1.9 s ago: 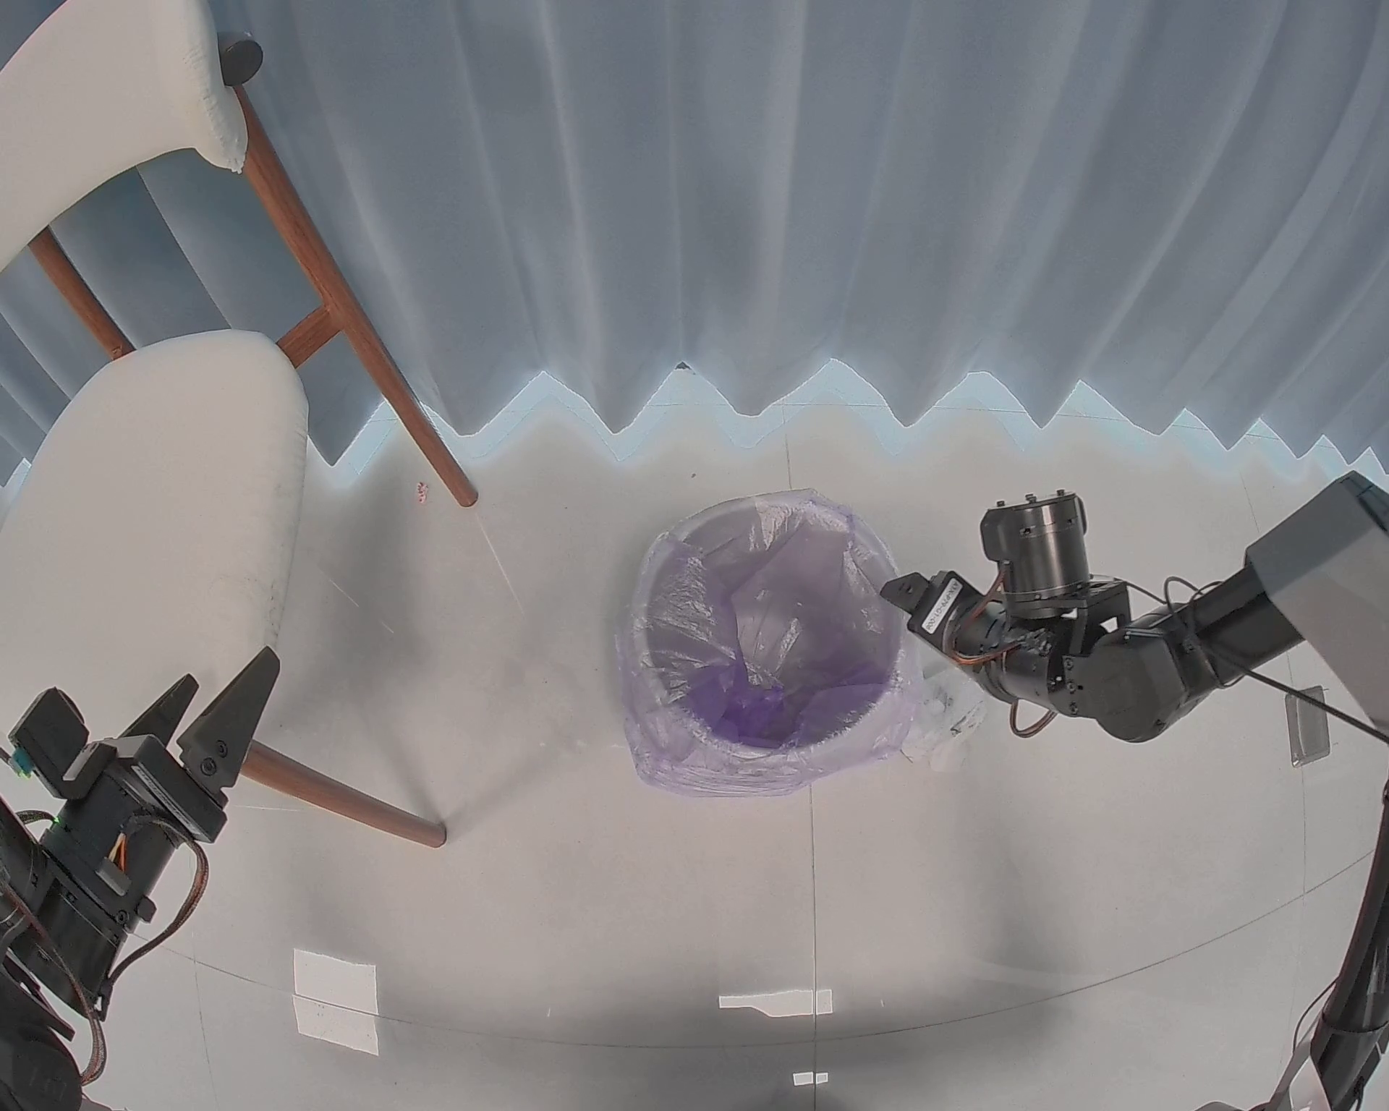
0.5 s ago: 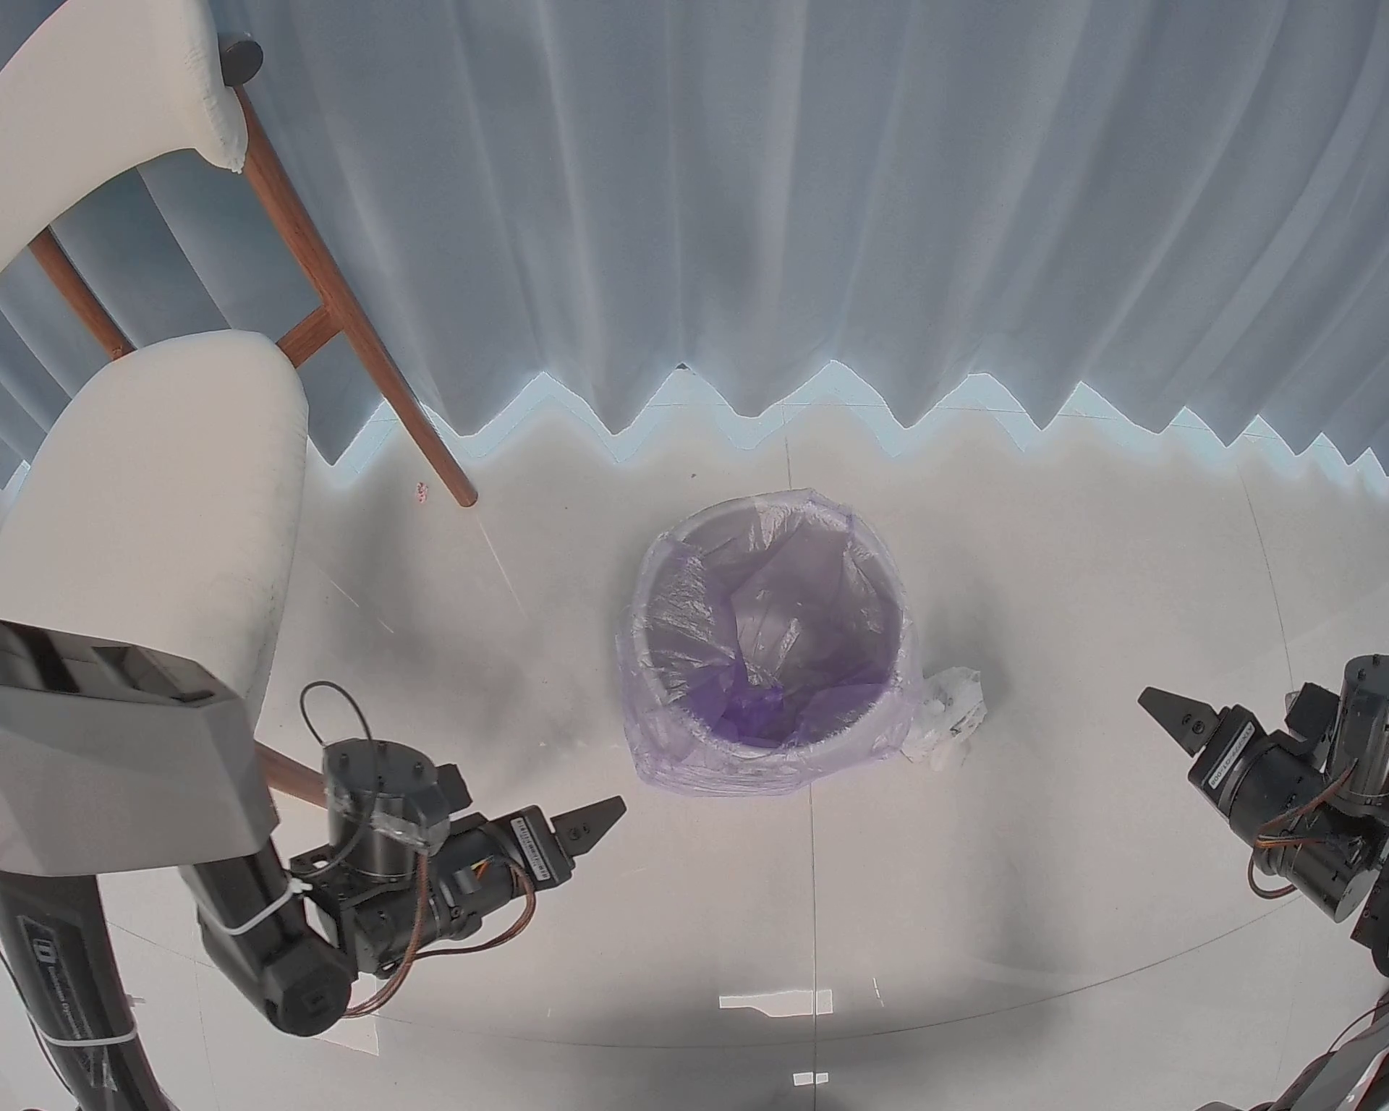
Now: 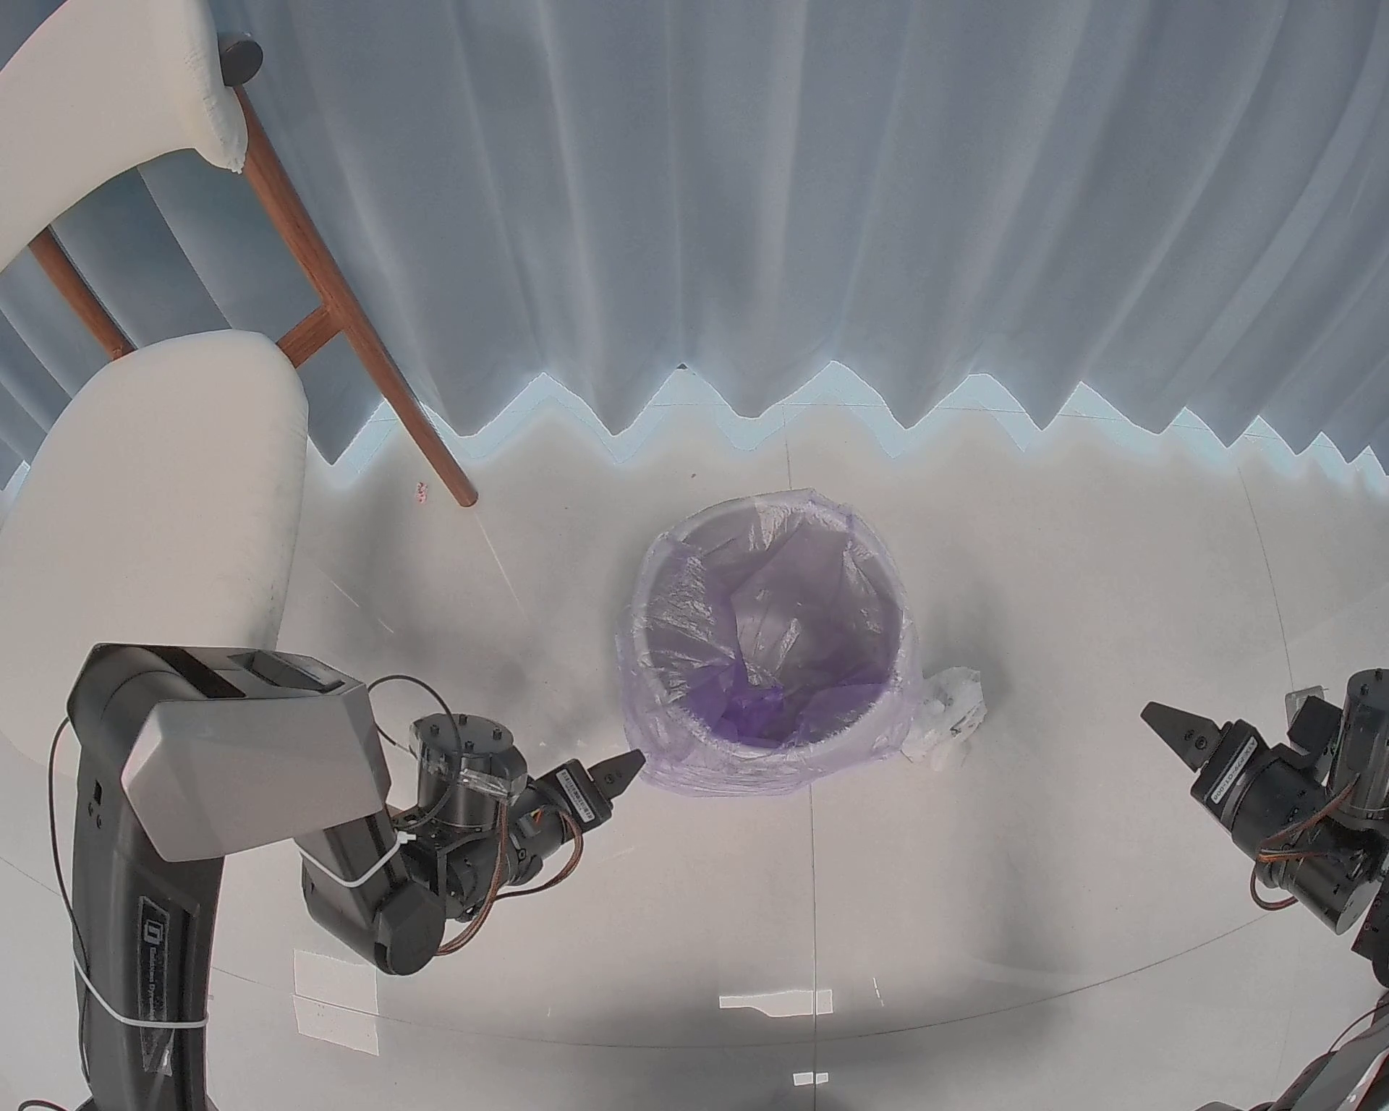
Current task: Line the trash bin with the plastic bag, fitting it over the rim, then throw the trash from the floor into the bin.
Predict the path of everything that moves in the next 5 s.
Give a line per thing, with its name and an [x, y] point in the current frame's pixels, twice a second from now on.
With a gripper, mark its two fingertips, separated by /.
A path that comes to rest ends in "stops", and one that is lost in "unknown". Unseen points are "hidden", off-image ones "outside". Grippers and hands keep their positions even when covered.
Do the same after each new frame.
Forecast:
robot's left gripper: [563, 802]/[638, 760] [583, 771]/[655, 726] [569, 802]/[646, 759] [555, 822]/[642, 797] [562, 814]/[649, 786] [524, 862]/[619, 834] [497, 767]/[584, 721] [360, 770]/[425, 715] [276, 791]/[325, 734] [267, 790]/[313, 732] [263, 788]/[308, 729]
robot's right gripper: [1150, 716]/[1206, 775] [1149, 732]/[1206, 788] [1149, 741]/[1206, 797] [1153, 755]/[1209, 809] [1159, 772]/[1214, 824] [1157, 794]/[1213, 843] [1086, 828]/[1152, 867] [950, 817]/[1029, 815] [863, 809]/[868, 808] [823, 787]/[828, 786] [809, 752]/[814, 752]

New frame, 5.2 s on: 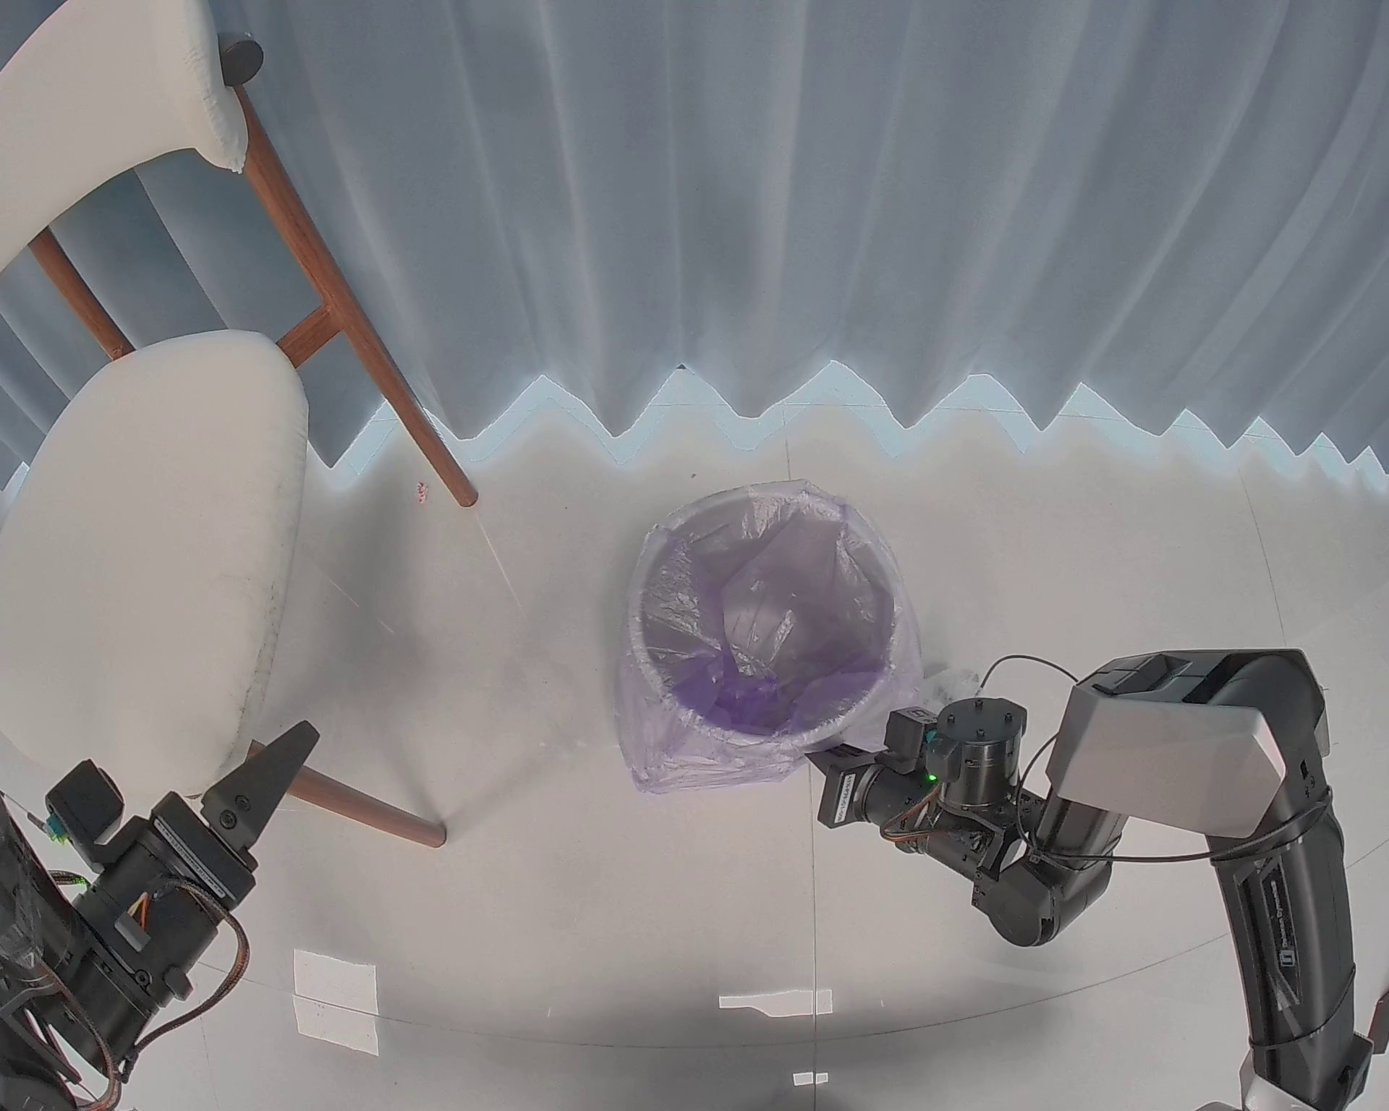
round trash bin: [766, 623] [763, 611] [759, 602] [755, 595] [755, 595] [755, 595] [755, 595] [755, 595] [755, 595] [756, 598] [758, 613]
robot's left gripper: [265, 796]/[313, 738] [265, 799]/[314, 742] [260, 798]/[309, 739] [259, 798]/[308, 739] [253, 796]/[302, 735] [262, 799]/[315, 741] [350, 757]/[437, 731] [502, 699]/[627, 675] [596, 675]/[712, 654] [602, 660]/[707, 637] [640, 641]/[652, 638]
robot's right gripper: [812, 748]/[817, 747] [807, 743]/[811, 742] [799, 723]/[803, 722] [805, 748]/[809, 748] [829, 758]/[833, 760] [867, 747]/[871, 750] [1032, 795]/[1036, 797] [1163, 759]/[1196, 817] [1231, 718]/[1243, 799] stops

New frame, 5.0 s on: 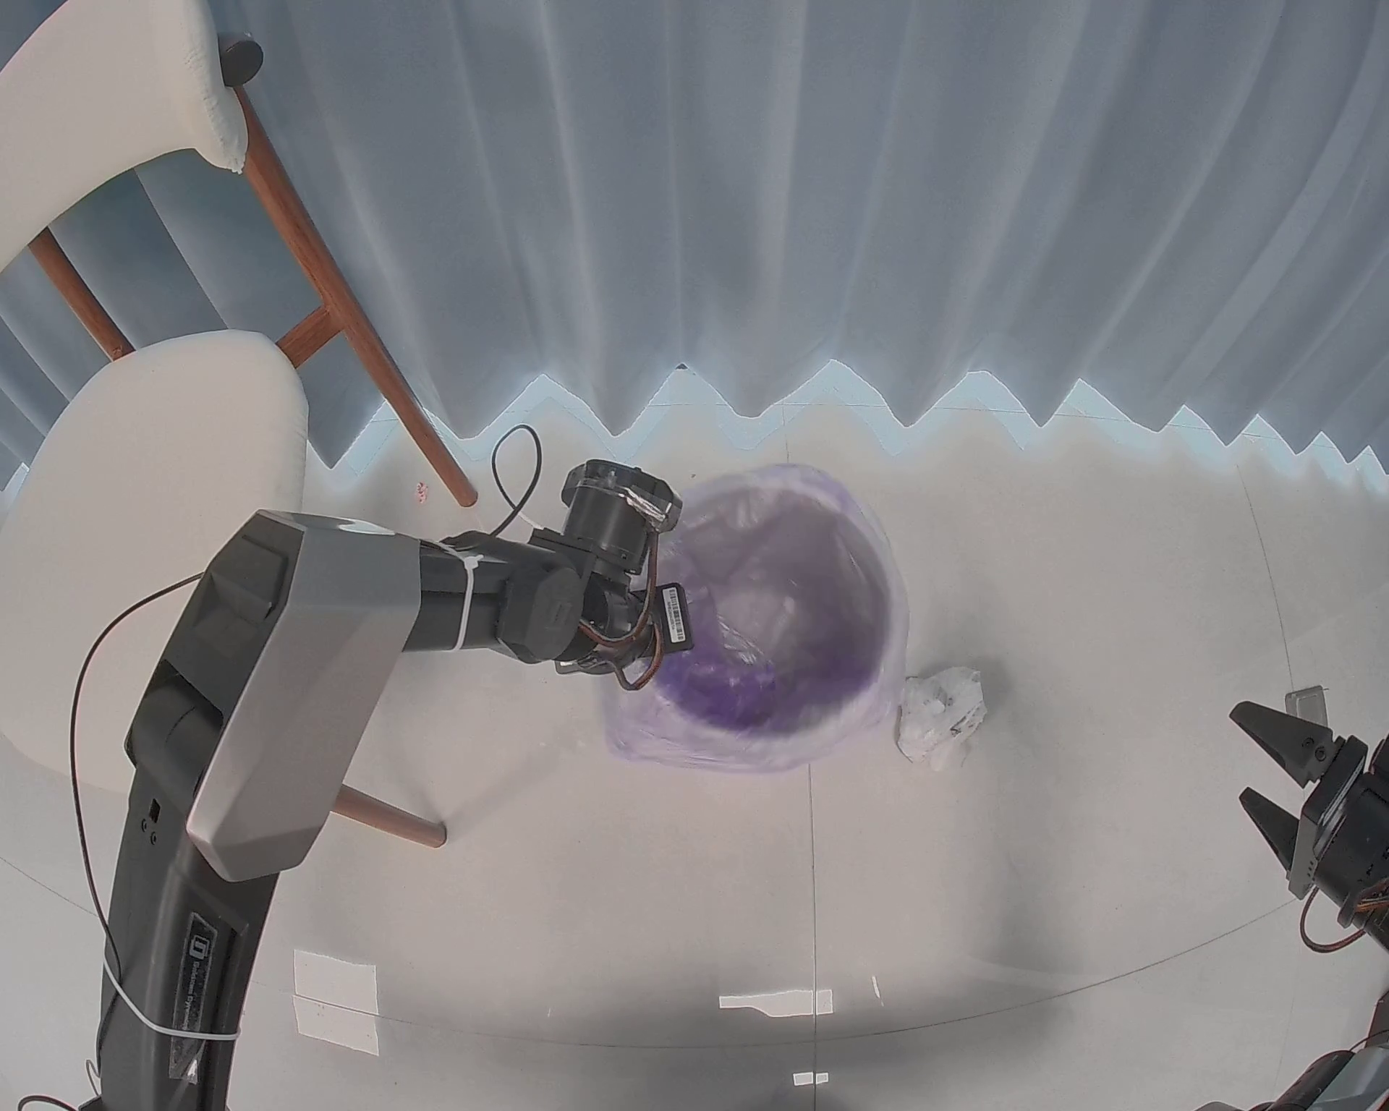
round trash bin: [760, 612] [736, 634] [714, 701] [659, 738] [639, 709] [624, 664] [619, 601] stops
purple plastic bag: [755, 623] [731, 638] [718, 705] [665, 743] [642, 715] [627, 670] [625, 612] stops
robot's left gripper: [640, 642]/[652, 640] [624, 594]/[637, 597] [666, 576]/[673, 587] [634, 628]/[637, 643] [631, 570]/[653, 666] [606, 530]/[623, 632] [618, 444]/[655, 543] [608, 414]/[658, 503] [617, 373]/[685, 468] [359, 455]/[474, 489] [90, 544]/[185, 532]
robot's right gripper: [1238, 718]/[1246, 802] [1233, 725]/[1241, 808] [1233, 726]/[1241, 809] [1235, 725]/[1242, 809] [1236, 732]/[1245, 815] [1236, 732]/[1245, 815] [1235, 735]/[1244, 817] [1229, 743]/[1238, 823] [1188, 742]/[1211, 812] [1066, 664]/[1119, 718] [907, 616]/[947, 639]

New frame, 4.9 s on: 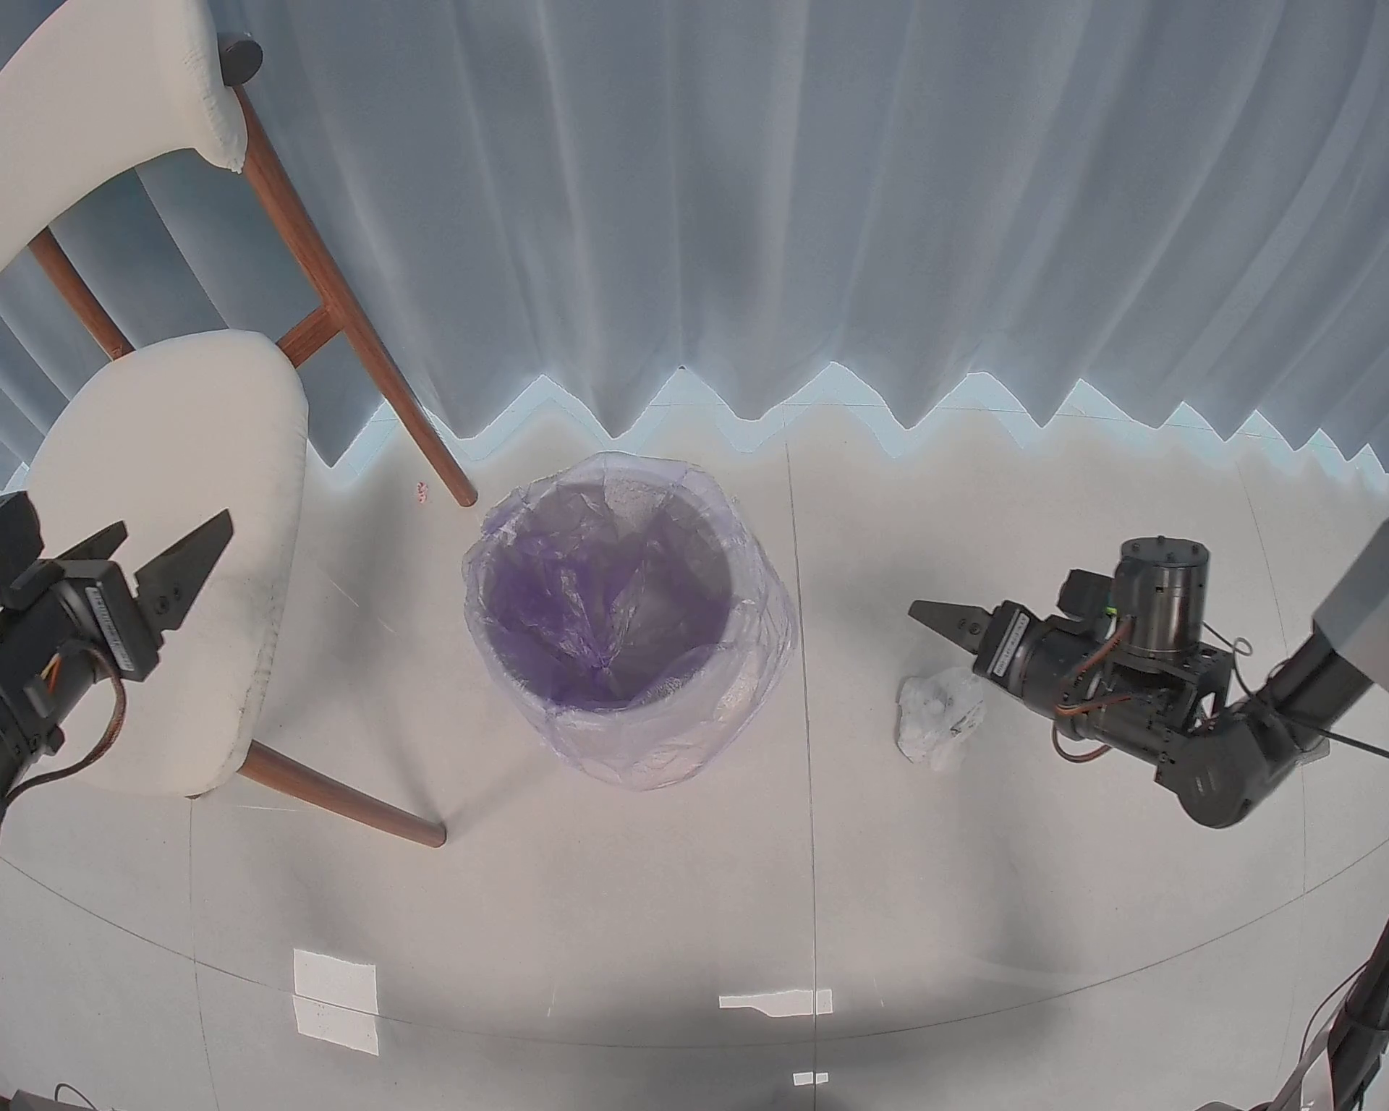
robot's left gripper: [125, 531]/[224, 524] [39, 588]/[129, 572] [36, 614]/[125, 601] [35, 636]/[124, 625] [29, 659]/[117, 650] [23, 661]/[110, 651] [20, 669]/[108, 660] [38, 733]/[126, 741] [95, 923]/[191, 965] [37, 937]/[123, 957] [71, 936]/[176, 997]
robot's right gripper: [917, 615]/[977, 653] [849, 627]/[853, 629] [800, 597]/[804, 599] [752, 621]/[756, 622] [757, 655]/[760, 656] [804, 651]/[807, 652] [880, 655]/[884, 657] [1080, 581]/[1084, 584] [1188, 624]/[1192, 626] [1064, 674]/[1139, 683] [974, 691]/[1046, 693]

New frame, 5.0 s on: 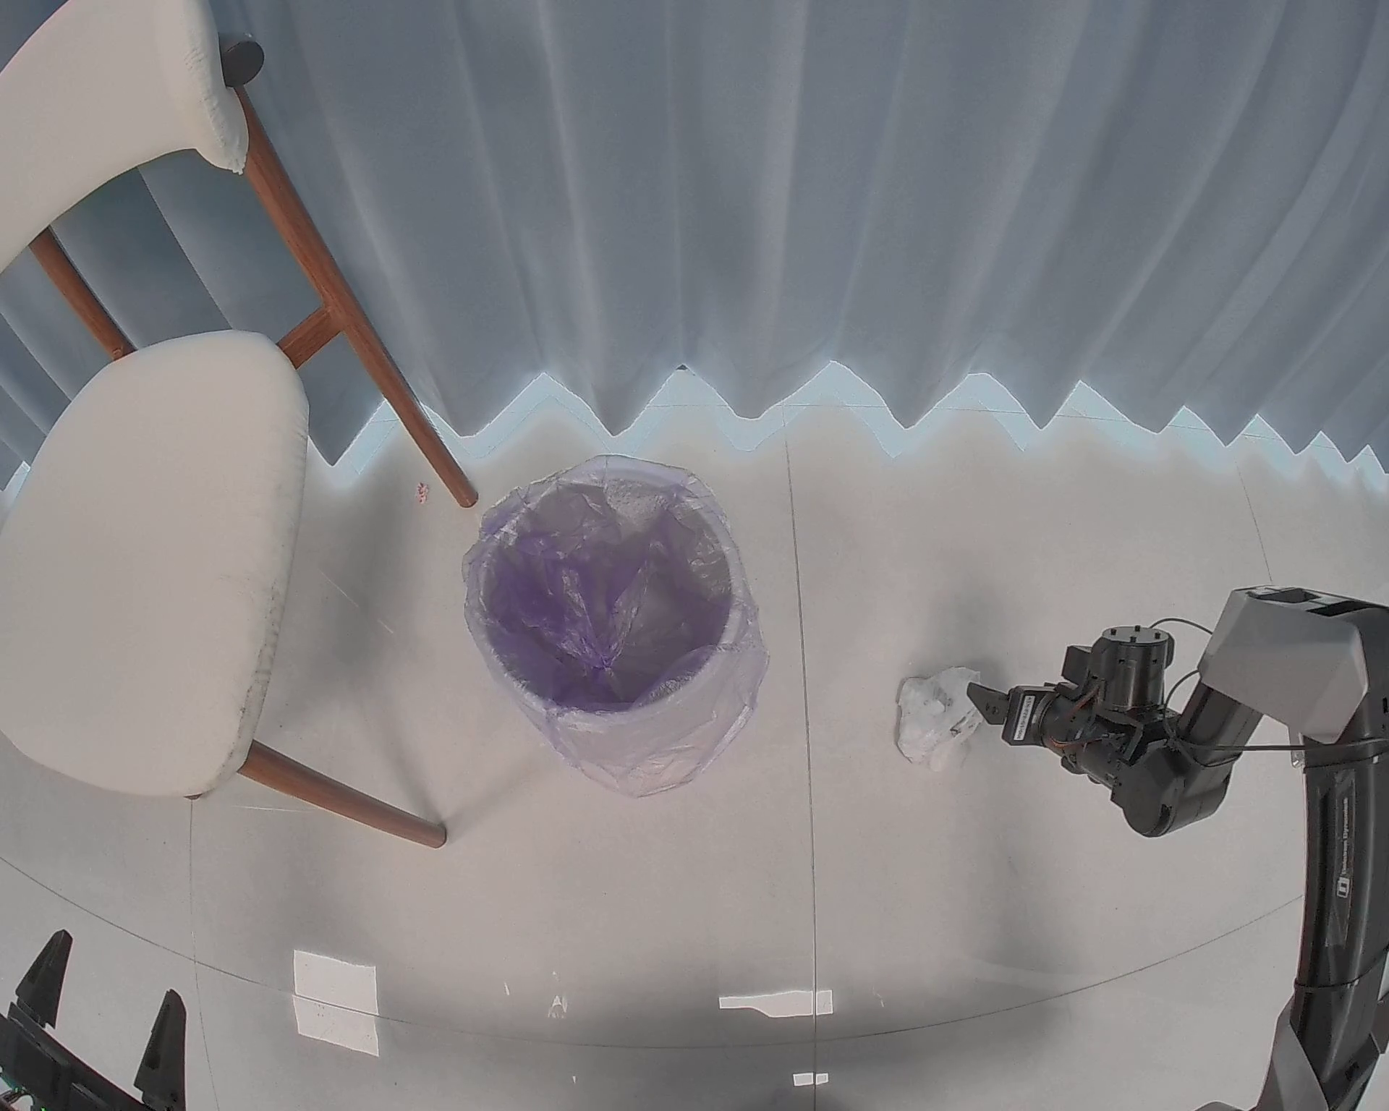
crumpled white paper: [940, 714] [940, 714] [935, 712] [879, 681] [705, 636] [614, 482] [639, 586] [649, 627] stops
robot's right gripper: [974, 691]/[1046, 693] [931, 714]/[1002, 715] [963, 701]/[968, 701] [919, 670]/[925, 671] [755, 615]/[763, 615] [662, 469]/[672, 470] [635, 414]/[747, 431] [1024, 313]/[1101, 366] [1357, 514]/outside [1328, 884]/outside [1319, 918]/outside

